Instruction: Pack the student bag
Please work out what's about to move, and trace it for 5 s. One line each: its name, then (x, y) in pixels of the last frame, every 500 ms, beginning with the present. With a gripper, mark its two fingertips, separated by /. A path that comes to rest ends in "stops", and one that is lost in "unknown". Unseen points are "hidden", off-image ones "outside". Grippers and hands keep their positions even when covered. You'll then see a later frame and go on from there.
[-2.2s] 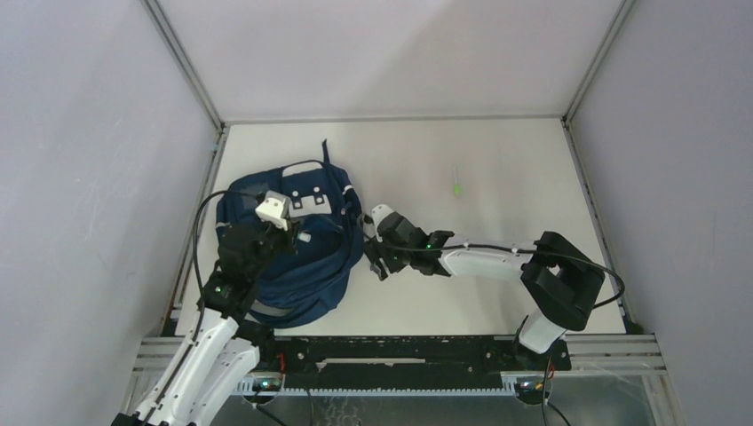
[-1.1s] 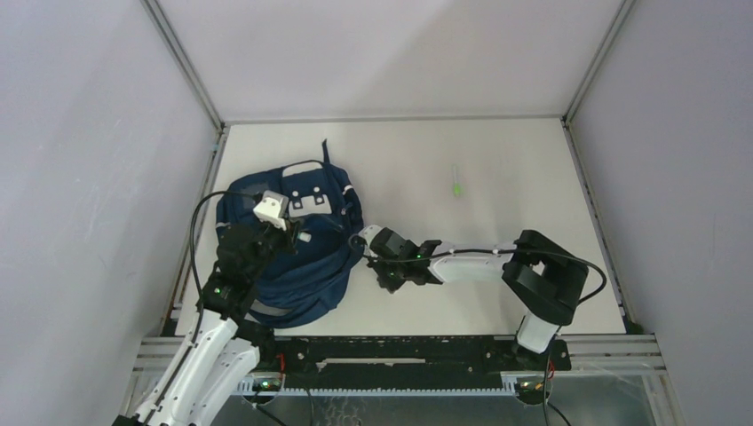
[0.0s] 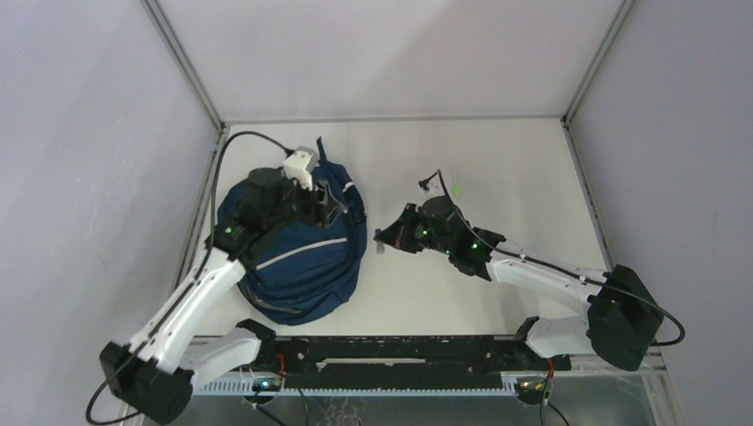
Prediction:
navy blue backpack: (295, 241) (293, 239) (290, 236) (289, 235) (289, 235) (289, 235) (289, 235) (294, 236) (311, 235) (325, 233) (326, 233)
small tube with blue cap: (379, 241) (418, 250) (420, 254) (420, 254) (420, 254) (418, 255) (416, 255) (415, 254) (401, 244) (386, 235) hidden
robot's left gripper: (325, 199)/(343, 206) (312, 241)/(336, 267) (311, 246)/(324, 260) (300, 236)/(325, 260) (298, 234)/(324, 258) (297, 236)/(322, 259) (303, 240)/(315, 250) (315, 237)/(315, 237) (345, 219)/(345, 219) (347, 206)/(347, 206) (344, 203)/(344, 203)
robot's right gripper: (380, 236)/(380, 236) (419, 247)/(419, 247) (421, 250)/(421, 250) (421, 250)/(421, 250) (421, 250)/(421, 250) (418, 251)/(418, 251) (417, 252)/(417, 252) (416, 252)/(416, 252) (407, 241)/(407, 241) (361, 216)/(361, 216) (347, 209)/(357, 213)

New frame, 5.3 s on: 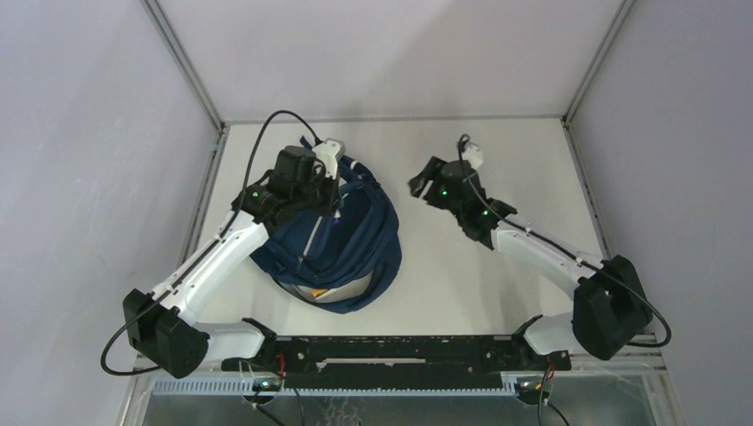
navy blue backpack: (326, 233) (326, 233) (326, 233) (326, 233) (326, 233) (326, 233) (326, 233) (326, 233) (326, 233) (330, 230) (358, 216)
white highlighter with green cap: hidden hidden hidden (438, 187) (406, 205) (374, 223) hidden hidden hidden hidden hidden
robot's left gripper: (342, 202)/(342, 202) (340, 203)/(340, 203) (334, 204)/(334, 204) (334, 204)/(334, 204) (329, 201)/(329, 201) (330, 206)/(330, 206) (333, 205)/(333, 205) (334, 205)/(334, 205) (305, 196)/(330, 198) (265, 251)/(285, 240) (350, 238)/(366, 234)
robot's right gripper: (411, 182)/(431, 190) (456, 187)/(479, 193) (450, 183)/(465, 185) (453, 194)/(453, 194) (400, 229)/(400, 229) (361, 244)/(361, 244) (359, 229)/(359, 229) (336, 219)/(344, 221) (370, 239)/(383, 241) (403, 259)/(419, 262) (419, 244)/(433, 250)

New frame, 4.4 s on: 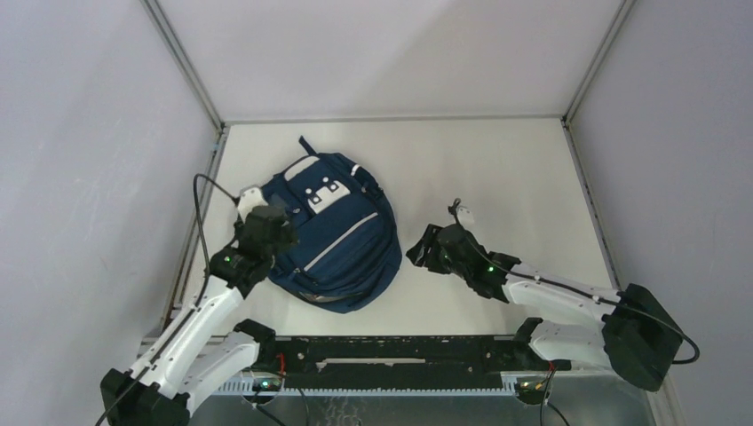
navy blue backpack: (326, 232) (346, 220) (402, 200) (403, 200) (404, 200) (406, 200) (410, 201) stops
robot's left gripper: (267, 239)/(288, 230) (323, 244)/(338, 238) (378, 222)/(396, 222) (365, 224)/(385, 225) (375, 243)/(393, 243) (371, 243)/(392, 240) (350, 237)/(369, 231) (354, 240)/(373, 233) (355, 230)/(355, 230) (322, 217)/(324, 216) (398, 229)/(413, 255)
robot's right gripper: (408, 254)/(423, 258) (409, 254)/(424, 258) (439, 240)/(453, 245) (412, 252)/(424, 255) (413, 244)/(422, 246) (413, 245)/(413, 245) (441, 239)/(441, 239) (451, 244)/(451, 244) (451, 246)/(451, 246) (455, 252)/(455, 252) (451, 253)/(451, 253)

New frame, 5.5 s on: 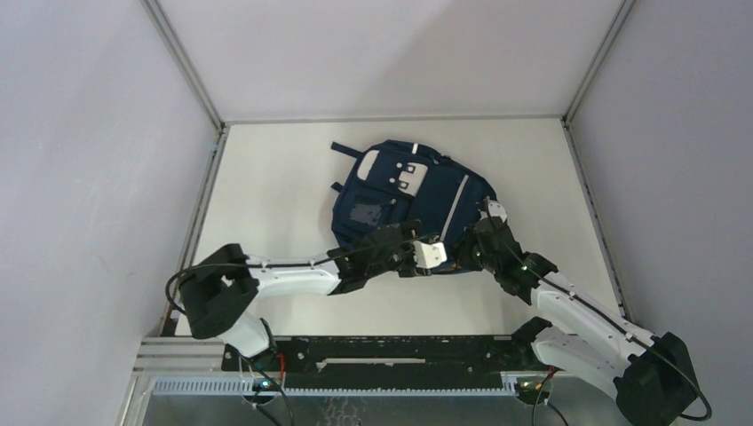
navy blue backpack: (412, 208) (406, 213) (400, 218) (396, 225) (394, 233) (393, 236) (393, 236) (388, 239) (379, 243) (369, 247) (365, 249)
robot's left gripper: (416, 227)/(424, 255) (438, 234)/(439, 236) (417, 239)/(417, 239) (387, 251)/(387, 251) (362, 242)/(375, 269) (400, 222)/(425, 249) (425, 244)/(449, 263) (434, 250)/(434, 250) (394, 269)/(394, 269) (370, 266)/(370, 266) (383, 251)/(396, 276)
robot's right gripper: (453, 254)/(453, 254) (452, 252)/(452, 252) (449, 250)/(449, 250) (450, 246)/(450, 246) (459, 241)/(459, 241) (455, 242)/(455, 242) (456, 244)/(456, 244) (456, 243)/(456, 243) (437, 256)/(437, 256) (422, 249)/(422, 249) (427, 249)/(427, 249)

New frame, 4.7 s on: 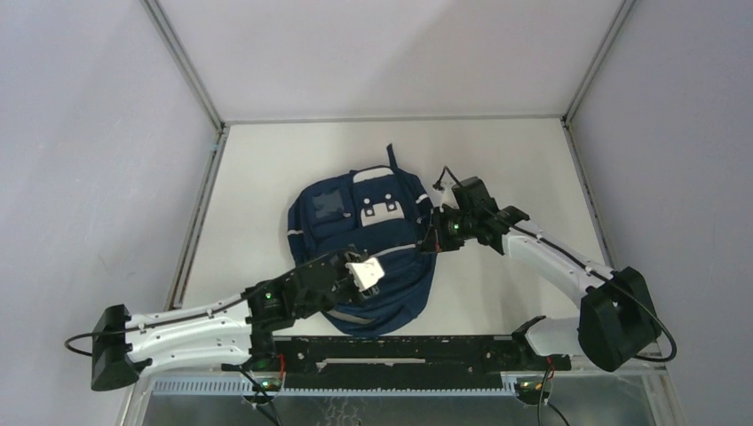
navy blue backpack: (365, 249) (365, 248) (365, 247) (366, 246) (366, 245) (374, 239) (376, 237) (378, 234) (386, 217) stops
robot's left gripper: (364, 255)/(377, 276) (402, 245)/(415, 269) (416, 252)/(421, 261) (420, 254)/(420, 254) (409, 257)/(409, 257) (433, 224)/(441, 233) (363, 189)/(385, 198) (313, 243)/(336, 244) (324, 250)/(345, 252) (329, 268)/(354, 272) (343, 269)/(368, 277)
robot's right gripper: (422, 249)/(422, 249) (427, 247)/(427, 247) (430, 247)/(430, 247) (432, 246)/(432, 246) (423, 244)/(423, 244) (468, 212)/(488, 216) (456, 248)/(476, 254) (437, 253)/(437, 253) (448, 200)/(464, 209) (459, 216)/(480, 224) (433, 245)/(458, 248)

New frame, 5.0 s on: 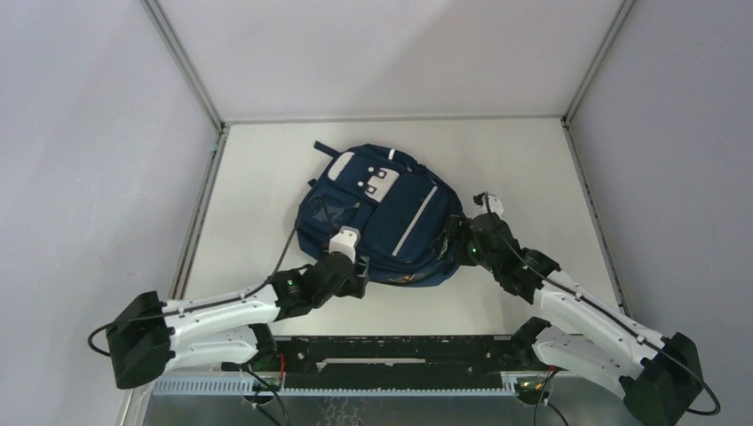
robot's left gripper: (343, 269)/(366, 276) (358, 270)/(368, 273) (363, 257)/(363, 257) (363, 244)/(363, 244) (385, 241)/(385, 241) (364, 225)/(381, 230) (339, 257)/(363, 267) (330, 266)/(360, 261) (333, 272)/(356, 257) (353, 268)/(359, 264) (360, 258)/(360, 258)
robot's right gripper: (433, 245)/(457, 248) (444, 262)/(470, 268) (436, 270)/(457, 281) (418, 265)/(438, 270) (399, 275)/(402, 274) (397, 264)/(397, 264) (425, 250)/(442, 255) (453, 261)/(465, 274) (447, 234)/(459, 247) (440, 248)/(459, 246) (394, 295)/(414, 286)

